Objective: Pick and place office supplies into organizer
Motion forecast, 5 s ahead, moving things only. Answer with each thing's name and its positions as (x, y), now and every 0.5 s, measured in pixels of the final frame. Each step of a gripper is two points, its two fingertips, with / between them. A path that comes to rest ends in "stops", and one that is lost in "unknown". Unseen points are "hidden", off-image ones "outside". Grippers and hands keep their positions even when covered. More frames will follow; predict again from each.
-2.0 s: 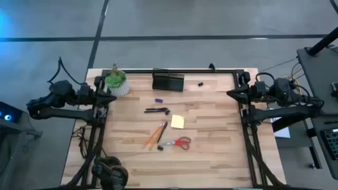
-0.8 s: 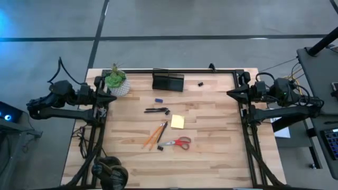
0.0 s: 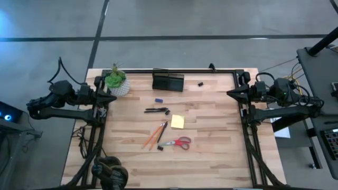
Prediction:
robot's left gripper: (123, 99)/(123, 99) (123, 99)/(123, 99) (116, 86)/(116, 86) (108, 67)/(108, 67) (103, 63)/(103, 63) (106, 64)/(106, 64) (113, 66)/(113, 66) (117, 68)/(117, 68) stops
robot's right gripper: (226, 93)/(226, 93) (227, 92)/(227, 91) (214, 67)/(214, 67) (222, 56)/(222, 56) (216, 55)/(216, 55) (206, 67)/(211, 65) (199, 79)/(206, 75) (200, 78)/(202, 74) (200, 75)/(201, 73) (202, 80)/(202, 79) (201, 80)/(202, 79)

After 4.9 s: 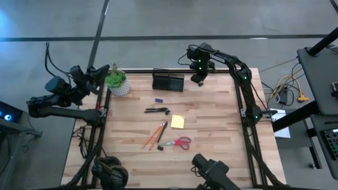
black binder clip: (201, 84) (201, 84) (201, 84) (201, 84) (201, 84) (201, 85) (199, 84) (190, 83) (181, 80) (178, 81) (177, 81)
robot's right gripper: (202, 81)/(203, 80) (199, 81)/(204, 79) (198, 81)/(202, 80) (197, 81)/(201, 80) (199, 83)/(202, 81) (199, 82)/(201, 81) (201, 83)/(202, 83) (194, 81)/(196, 80) (177, 77)/(179, 76) stops

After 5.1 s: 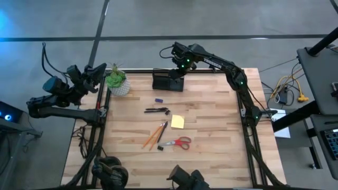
robot's left gripper: (114, 66)/(114, 66) (114, 66)/(114, 66) (114, 66)/(114, 66) (114, 66)/(114, 66) (114, 66)/(114, 66) (113, 65)/(113, 65) (116, 66)/(116, 66) (121, 71)/(121, 71) (135, 81)/(135, 81) (153, 93)/(153, 93) (158, 95)/(158, 96)
robot's right gripper: (177, 78)/(178, 78) (177, 79)/(178, 78) (165, 80)/(166, 79) (162, 80)/(163, 79) (162, 81)/(165, 80) (164, 90)/(167, 86) (161, 99)/(161, 94) (159, 99)/(160, 95) (173, 75)/(175, 70) (202, 71)/(206, 66) (209, 74)/(213, 68)

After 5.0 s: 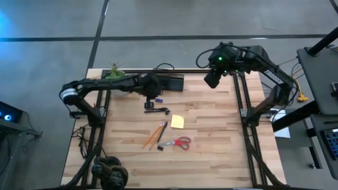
robot's left gripper: (158, 95)/(158, 96) (158, 94)/(158, 99) (159, 98)/(159, 103) (160, 100)/(160, 104) (159, 97)/(159, 100) (159, 96)/(159, 100) (159, 96)/(158, 100) (159, 97)/(158, 101) (161, 94)/(161, 95) (158, 79)/(158, 80) (158, 79)/(159, 82)
robot's right gripper: (209, 74)/(213, 68) (212, 81)/(218, 74) (212, 83)/(217, 77) (213, 83)/(218, 76) (213, 83)/(218, 76) (212, 85)/(217, 78) (210, 83)/(215, 76) (209, 82)/(214, 75) stops

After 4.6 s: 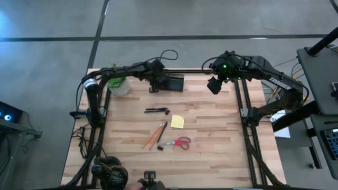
robot's left gripper: (158, 80)/(158, 81) (158, 79)/(158, 82) (162, 85)/(163, 90) (172, 104)/(169, 110) (172, 105)/(171, 110) (170, 109)/(171, 114) (169, 110)/(171, 116) (169, 111)/(172, 116) (169, 112)/(172, 117) (168, 111)/(170, 114) (168, 111)/(169, 111)
robot's right gripper: (208, 81)/(213, 74) (208, 81)/(213, 74) (208, 81)/(213, 74) (210, 84)/(215, 77) (213, 84)/(217, 77) (213, 84)/(217, 77) (218, 80)/(223, 74) (229, 78)/(234, 71) stops

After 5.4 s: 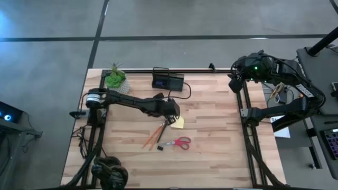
robot's left gripper: (170, 107)/(170, 107) (159, 85)/(159, 85) (158, 76)/(158, 76) (158, 82)/(158, 82) (160, 94)/(162, 97) (159, 133)/(158, 136) (163, 140)/(162, 143) (162, 143)/(161, 146) stops
robot's right gripper: (228, 75)/(233, 68) (226, 71)/(232, 64) (228, 67)/(235, 61) (230, 63)/(238, 58) (217, 72)/(223, 66) (207, 84)/(211, 77) (211, 83)/(214, 76) stops

